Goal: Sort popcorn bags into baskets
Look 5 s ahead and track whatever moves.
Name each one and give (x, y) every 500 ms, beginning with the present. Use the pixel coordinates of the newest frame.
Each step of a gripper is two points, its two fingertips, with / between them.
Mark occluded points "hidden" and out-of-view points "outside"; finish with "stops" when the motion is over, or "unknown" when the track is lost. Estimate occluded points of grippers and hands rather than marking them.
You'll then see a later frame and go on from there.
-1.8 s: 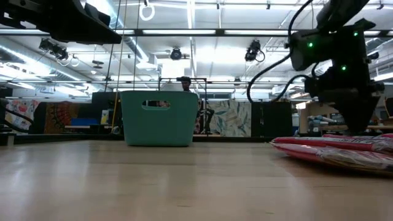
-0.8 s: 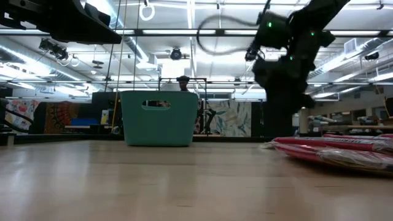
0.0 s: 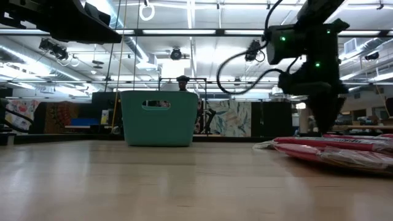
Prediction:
red popcorn bag: (292, 145) (293, 145) (293, 144) (288, 137) (254, 98) (199, 66) (170, 68) hidden hidden hidden hidden
robot's left gripper: (122, 44)/(121, 44) (122, 44)/(121, 44) (122, 45)/(121, 44) (122, 45)/(121, 44) (96, 12)/(94, 11) outside outside outside outside outside outside
robot's right gripper: (323, 135)/(330, 132) (328, 137)/(323, 133) (328, 156)/(318, 149) (317, 148)/(316, 147) (257, 89)/(257, 89) (206, 65)/(206, 65) (184, 75)/(184, 75) (179, 101)/(179, 100) (183, 89)/(182, 83) (217, 94)/(217, 91) (251, 103)/(256, 102)

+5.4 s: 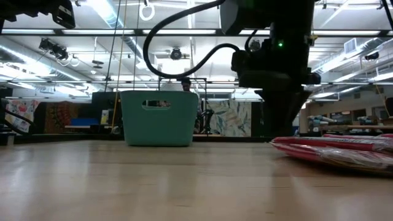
red popcorn bag: (332, 144) (332, 144) (332, 144) (335, 144) (329, 136) (269, 99) (211, 61) (168, 32) (159, 47) (150, 61) (161, 106)
red popcorn bag: (364, 139) (364, 139) (364, 139) (364, 137) (364, 135) (365, 143) (365, 149) stops
red and tan popcorn bag: (344, 158) (344, 158) (344, 158) (343, 158) (338, 158) (326, 160) (316, 162) stops
robot's right gripper: (277, 136)/(283, 133) (276, 137)/(283, 134) (277, 136)/(283, 133) (285, 155)/(292, 151) (291, 158)/(291, 157) (245, 99)/(246, 99) (185, 10)/(185, 10) outside (163, 1)/(163, 1) (156, 35)/(156, 35) (161, 80)/(161, 80)

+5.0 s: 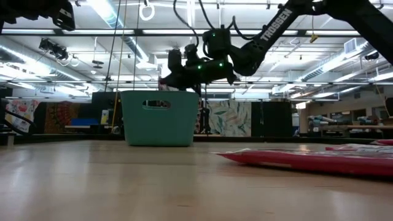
red popcorn bag: (388, 143) (388, 143) (388, 143) (388, 143) (388, 143) (388, 143) (389, 143) (390, 140) (376, 131) (305, 98) (201, 74)
robot's right gripper: (161, 80)/(161, 80) (162, 91)/(163, 92) (180, 90)/(184, 92) (234, 111)/(238, 112) (320, 117)/(324, 113) outside outside outside outside (284, 76)/(284, 76) (197, 57)/(198, 57)

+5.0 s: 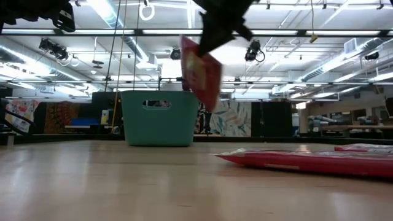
red popcorn bag: (201, 74) (154, 44) (149, 80) hidden hidden hidden hidden hidden hidden hidden hidden
robot's right gripper: (197, 57)/(198, 57) (159, 30)/(159, 30) (154, 69)/(155, 69) (169, 96)/(173, 98) (176, 57)/(180, 62) (211, 56)/(217, 60) (274, 61)/(279, 67) outside outside outside outside

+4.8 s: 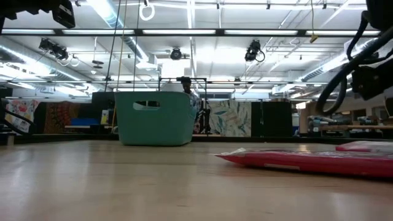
red popcorn bag: (373, 147) (369, 148) (311, 117) (238, 79) (170, 44) (154, 45) (158, 75) (150, 109) hidden hidden hidden
robot's right gripper: outside outside (392, 109)/(392, 109) (253, 65)/(253, 65) (179, 41)/(179, 41) (159, 41)/(159, 41) (159, 71)/(159, 71) (155, 90)/(157, 91) (146, 83)/(149, 85) (140, 71)/(143, 73) (251, 110)/(253, 112)

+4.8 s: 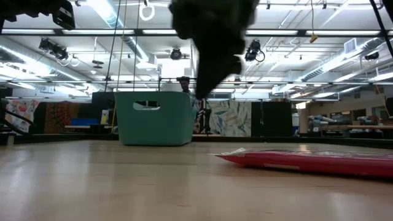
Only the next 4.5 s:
red and tan popcorn bag: (317, 163) (317, 163) (317, 163) (319, 162) (326, 159) (302, 135) (244, 87) (206, 35) (172, 31) (157, 43)
robot's right gripper: (196, 100)/(198, 102) (300, 107)/(301, 111) (312, 141)/(300, 135) (313, 180)/(300, 160) (330, 174)/(322, 165) (307, 137)/(307, 137) (225, 64)/(225, 64) (199, 5)/(200, 5) (168, 6)/(168, 6) (148, 24)/(148, 24)

